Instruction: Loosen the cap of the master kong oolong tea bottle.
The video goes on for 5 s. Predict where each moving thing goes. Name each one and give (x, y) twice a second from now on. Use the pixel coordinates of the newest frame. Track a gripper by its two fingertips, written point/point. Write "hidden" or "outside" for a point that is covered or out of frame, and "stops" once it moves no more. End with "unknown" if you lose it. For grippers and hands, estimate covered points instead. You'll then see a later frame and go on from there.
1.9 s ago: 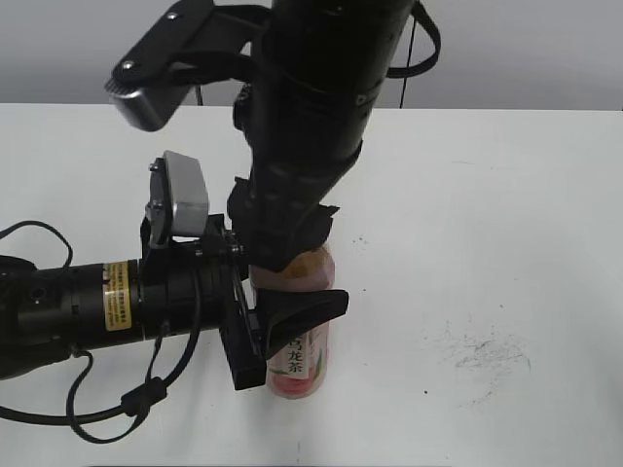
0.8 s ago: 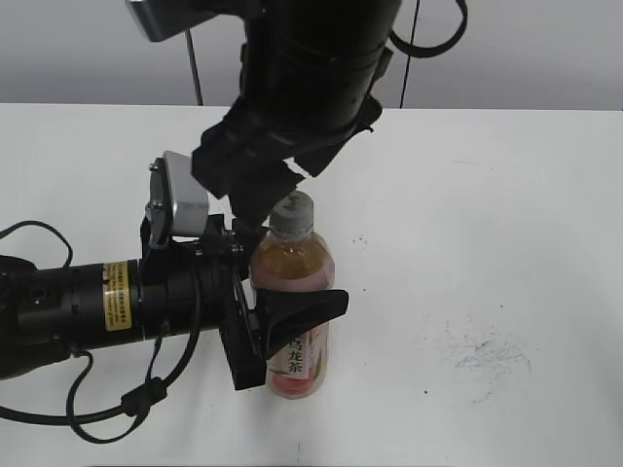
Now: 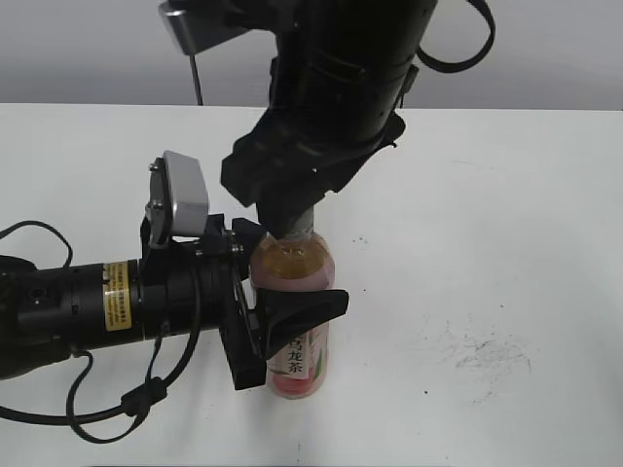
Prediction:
white bottle cap: (291, 212) (291, 212) (291, 212) (291, 212) (291, 212) (291, 213) hidden hidden hidden hidden (449, 327)
robot's right gripper: (277, 229)/(322, 189) (277, 228)/(316, 194) (281, 224)/(306, 201) (281, 224)/(305, 202) (286, 226)/(301, 200) (298, 226)/(285, 196) (301, 223)/(265, 205) (303, 216)/(264, 210) (296, 200)/(256, 197) (344, 159)/(310, 145) (457, 315)/(428, 298)

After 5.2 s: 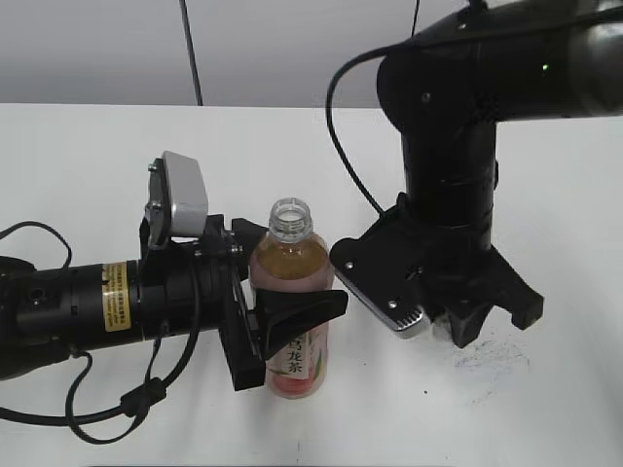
white bottle cap: (449, 327) (462, 335) (464, 348) (464, 353) stops
robot's left gripper: (329, 256)/(346, 295) (329, 256)/(346, 295) (329, 256)/(346, 295) (329, 256)/(346, 295) (327, 252)/(349, 303) (321, 221)/(347, 270) (312, 162)/(342, 213) (289, 71)/(325, 133) (150, 104)/(203, 135) outside outside
robot's right gripper: (461, 342)/(437, 324) (473, 358)/(453, 340) (482, 363)/(455, 329) (469, 323)/(443, 279) (467, 321)/(442, 277) (450, 293)/(432, 248) (442, 245)/(431, 197) (438, 190)/(453, 141) (469, 169)/(502, 121) (593, 142)/outside outside

